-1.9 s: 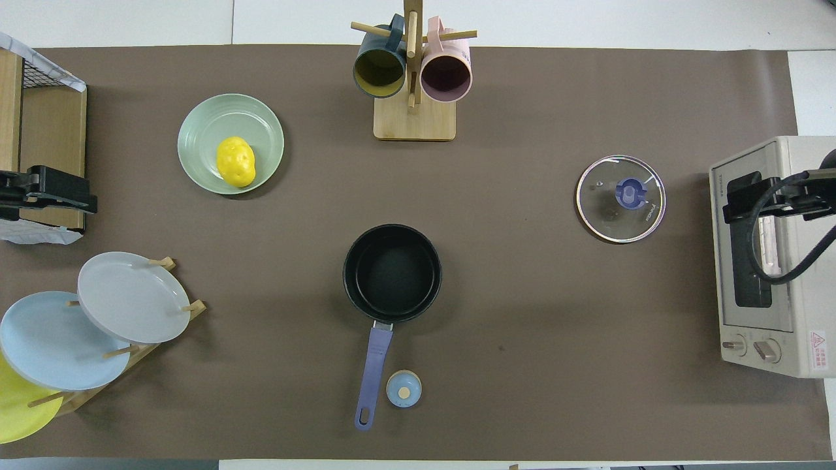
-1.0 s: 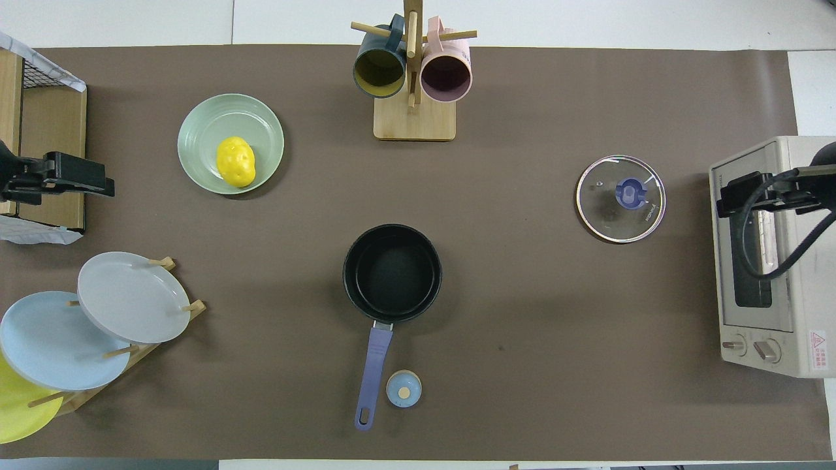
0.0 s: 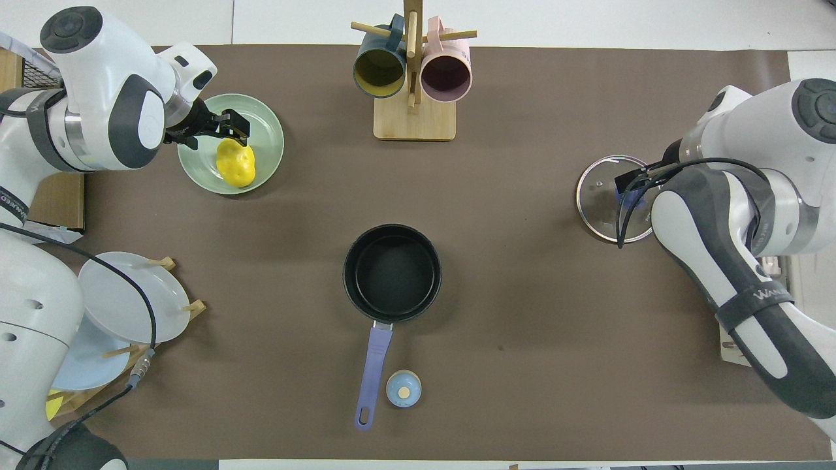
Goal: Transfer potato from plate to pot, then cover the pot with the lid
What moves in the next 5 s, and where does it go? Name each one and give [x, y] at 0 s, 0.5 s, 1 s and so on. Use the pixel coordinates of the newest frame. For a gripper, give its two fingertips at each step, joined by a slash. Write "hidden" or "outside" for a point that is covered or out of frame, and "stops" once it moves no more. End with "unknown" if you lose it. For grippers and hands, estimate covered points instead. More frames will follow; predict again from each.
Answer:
yellow potato: [235, 161] [231, 166] [234, 167] [230, 161] [282, 197] [349, 247] [391, 279] [395, 283] stops
glass lid with blue knob: [620, 198] [620, 198] [620, 198] [620, 198] [620, 198] [613, 197] [594, 194] [573, 193] [566, 195] [559, 195] [545, 197]
robot's left gripper: [241, 140]/[195, 143] [249, 149]/[204, 152] [254, 158]/[210, 161] [246, 154]/[215, 157] [270, 158]/[231, 168] [384, 246]/[347, 253] [403, 262]/[369, 269] [411, 272]/[379, 276] [415, 283]/[384, 286] [416, 283]/[381, 283] [407, 270]/[358, 271]
robot's right gripper: [669, 174]/[621, 187] [654, 188]/[611, 203] [649, 189]/[609, 207] [644, 192]/[612, 205] [642, 193]/[614, 205] [641, 195]/[613, 208] [617, 181]/[586, 196] [594, 183]/[562, 198] [592, 183]/[560, 198] [584, 184]/[551, 199] [573, 186]/[539, 200]

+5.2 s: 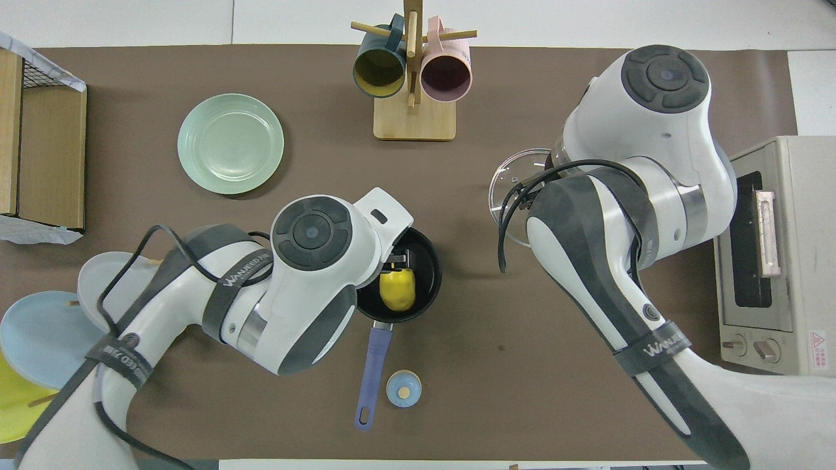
glass lid with blue knob: [539, 198] [472, 222] hidden hidden [393, 271] stops
robot's left gripper: [395, 263]/[342, 265] [272, 225]/[205, 236] [92, 214]/[20, 216] [85, 226]/[11, 226] [74, 208]/outside [90, 213]/[16, 212] [87, 220]/[13, 220] [85, 221]/[10, 221] [74, 222]/outside [83, 211]/[9, 213] [74, 189]/outside
robot's right gripper: [563, 189]/[529, 202] [482, 223]/[445, 232] [408, 264]/[370, 269] [404, 273]/[367, 277] [411, 273]/[376, 278] [408, 273]/[373, 279] [409, 273]/[374, 278] [412, 272]/[374, 277] [420, 269]/[368, 276] [453, 239]/[397, 244] [596, 179]/[532, 193]

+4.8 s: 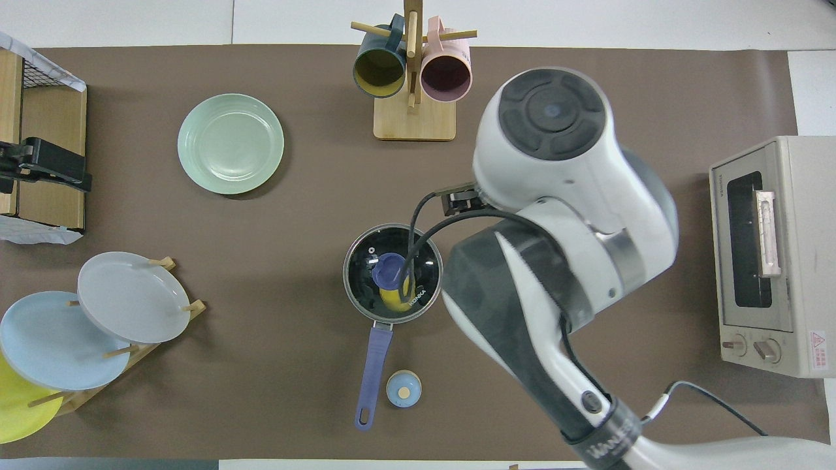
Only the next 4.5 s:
robot's left gripper: [82, 182]/[8, 184] [75, 210]/outside [73, 225]/outside [65, 226]/outside stops
robot's right gripper: [523, 200]/[463, 210] [685, 192]/[613, 207] [768, 218]/[692, 226] [781, 216]/[707, 222] [787, 216]/[713, 220] [790, 215]/[717, 219] [789, 215]/[715, 219] [782, 216]/[709, 221] stops

